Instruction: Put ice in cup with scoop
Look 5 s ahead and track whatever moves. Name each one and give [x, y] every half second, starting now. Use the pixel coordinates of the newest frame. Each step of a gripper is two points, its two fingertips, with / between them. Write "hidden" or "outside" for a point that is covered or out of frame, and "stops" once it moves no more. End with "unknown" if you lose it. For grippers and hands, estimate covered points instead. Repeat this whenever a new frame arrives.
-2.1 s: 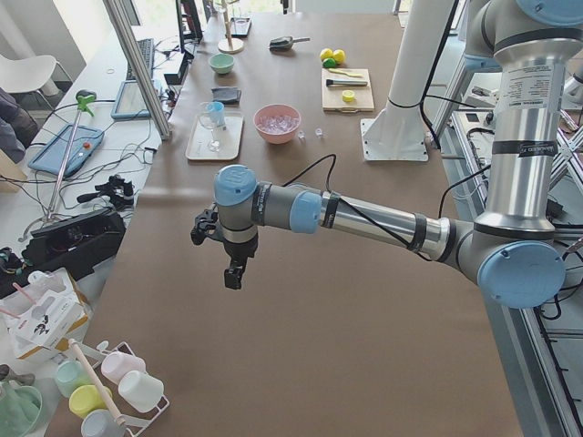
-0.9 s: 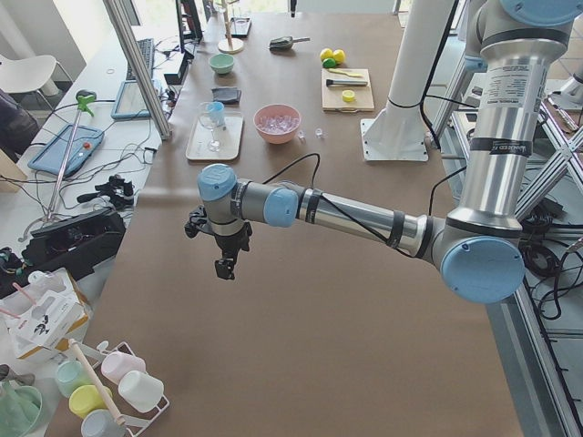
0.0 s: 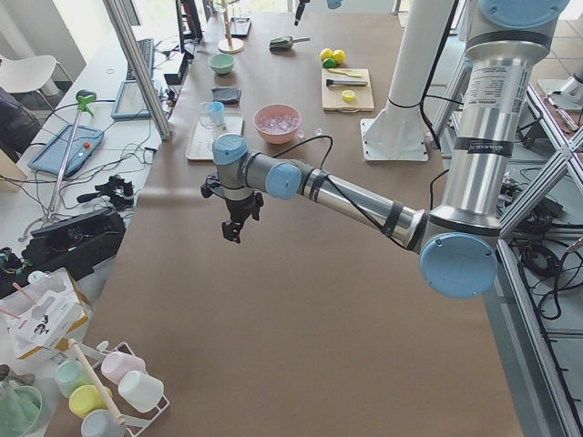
metal scoop: [284, 43] [284, 43] [284, 43] [284, 43] [284, 43] [282, 42] [273, 37] [261, 35] [260, 40] [266, 48] [273, 60]
robot's left gripper: [237, 242]/[255, 222] [246, 199]/[267, 185] [265, 163]/[287, 155] [277, 156]/[299, 153] [278, 155]/[299, 154] [272, 152]/[292, 154] [268, 148]/[288, 150] [268, 149]/[288, 148] [271, 148]/[291, 147] stops
robot's right gripper: [297, 31]/[300, 26] [300, 41]/[302, 35] [304, 47]/[305, 41] [305, 50]/[306, 44] [306, 51]/[306, 48] [305, 51]/[305, 49] [299, 46]/[298, 44] [285, 42]/[284, 40] [283, 37]/[281, 35] [287, 40]/[283, 38] [292, 50]/[288, 49]

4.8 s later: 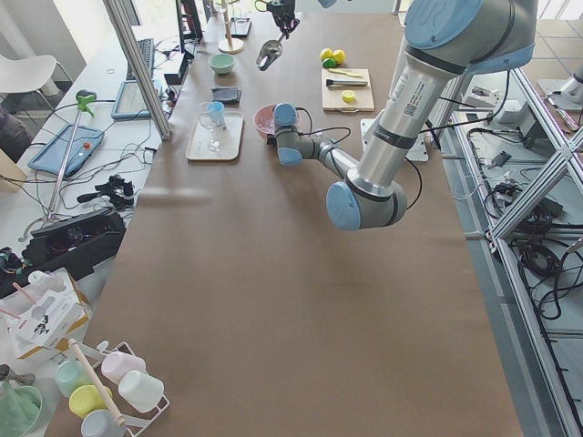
metal scoop: [270, 53] [277, 69] [280, 80] [281, 87] [283, 95] [283, 100] [282, 104] [281, 106] [279, 108] stops
robot's right gripper: [290, 46]/[286, 45] [293, 55]/[289, 54] [291, 64]/[286, 63] [291, 68]/[286, 67] [291, 74]/[286, 73] [290, 80]/[285, 80] [288, 86]/[283, 86] [287, 90]/[283, 89] [290, 94]/[286, 92] [292, 100]/[287, 98] [293, 103]/[289, 101]

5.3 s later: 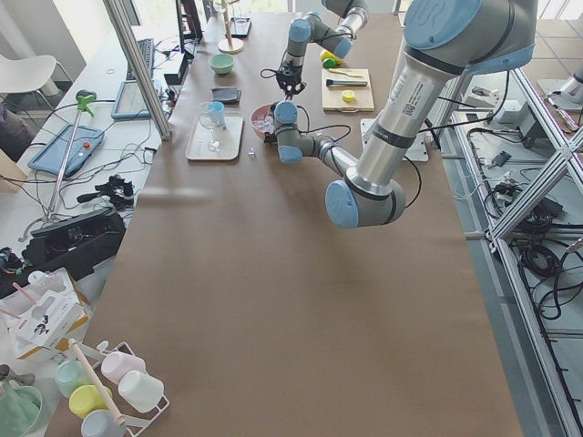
metal scoop: [276, 113] [272, 111] [268, 105] [265, 96] [255, 89] [240, 83] [225, 82] [226, 85] [229, 86] stops
robot's left gripper: [271, 144]/[291, 144] [271, 143]/[291, 143] [271, 144]/[291, 143] [271, 144]/[291, 144] [271, 146]/[291, 145] [271, 146]/[292, 145] [277, 148]/[298, 145] [277, 157]/[297, 149] [253, 168]/[273, 153] [223, 201]/[240, 178] [218, 264]/[228, 233]
robot's right gripper: [292, 103]/[288, 101] [292, 102]/[288, 100] [291, 97]/[287, 96] [287, 91]/[284, 89] [277, 82]/[274, 80] [262, 78]/[259, 76] [251, 77]/[248, 76] [252, 77]/[249, 76] [254, 74]/[251, 73] [255, 71]/[252, 70] [254, 69]/[251, 68]

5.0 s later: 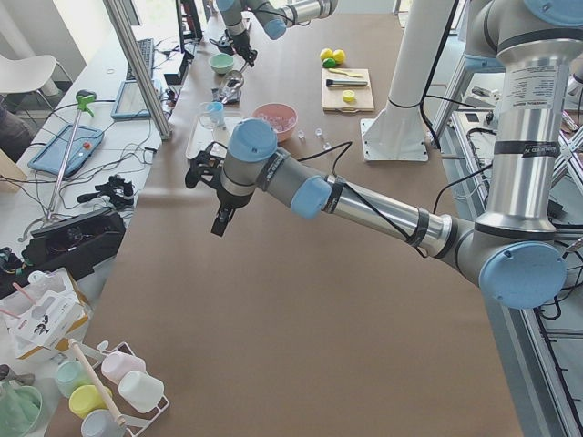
metal scoop: [231, 84] [233, 78] [235, 72] [238, 65] [253, 48] [262, 41] [271, 39] [282, 39] [285, 41] stops
robot's left gripper: [218, 268]/[228, 237] [231, 310]/[238, 276] [236, 320]/[241, 285] [235, 319]/[240, 285] [233, 315]/[239, 282] [232, 313]/[238, 280] stops
robot's right gripper: [254, 69]/[251, 68] [250, 67]/[246, 65] [250, 65]/[246, 64] [261, 54]/[258, 53] [280, 43]/[279, 41] [292, 41]/[291, 39] [300, 41]/[300, 39] [305, 42]/[305, 40] [306, 43]/[306, 40] [302, 36]/[302, 28] [302, 18]/[301, 11]

